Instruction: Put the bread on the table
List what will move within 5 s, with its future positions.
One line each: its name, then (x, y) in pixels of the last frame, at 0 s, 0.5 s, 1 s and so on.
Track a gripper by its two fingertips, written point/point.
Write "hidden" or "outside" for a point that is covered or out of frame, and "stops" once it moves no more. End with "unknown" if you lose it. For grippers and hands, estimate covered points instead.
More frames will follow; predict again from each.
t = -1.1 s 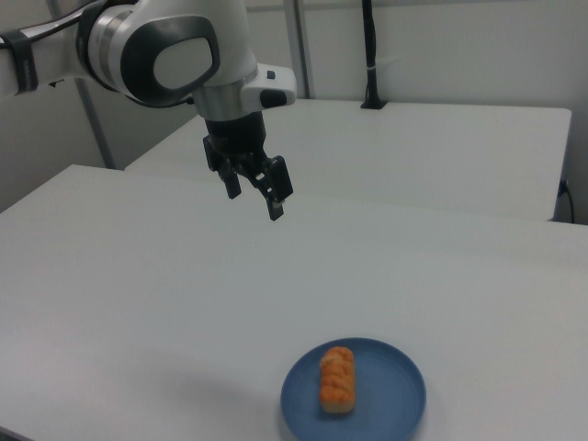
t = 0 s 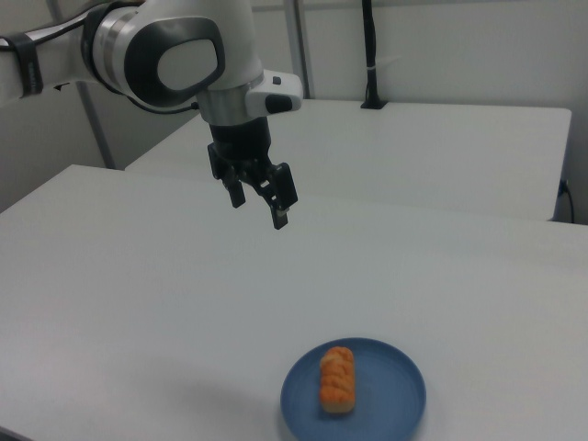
golden bread roll: (337, 380) (337, 380) (337, 380) (338, 381) (342, 375) (335, 350) (279, 291) (223, 233) (181, 258) (187, 279) (193, 300)
gripper: (281, 225)/(243, 206) (321, 268)/(277, 252) (364, 349)/(315, 337) (368, 391)/(321, 382) (356, 390)/(338, 387) (353, 361)/(344, 360) (302, 287)/(294, 285) (230, 242)/(224, 241) (186, 269)/(181, 268) (191, 316)/(186, 315) (200, 328)/(179, 323)

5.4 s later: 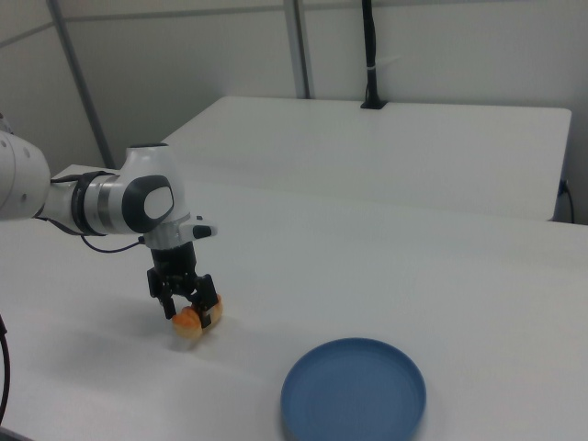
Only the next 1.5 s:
gripper: (205, 326)/(173, 318) (205, 326)/(172, 318) (211, 293)/(178, 287) (247, 234)/(213, 229)

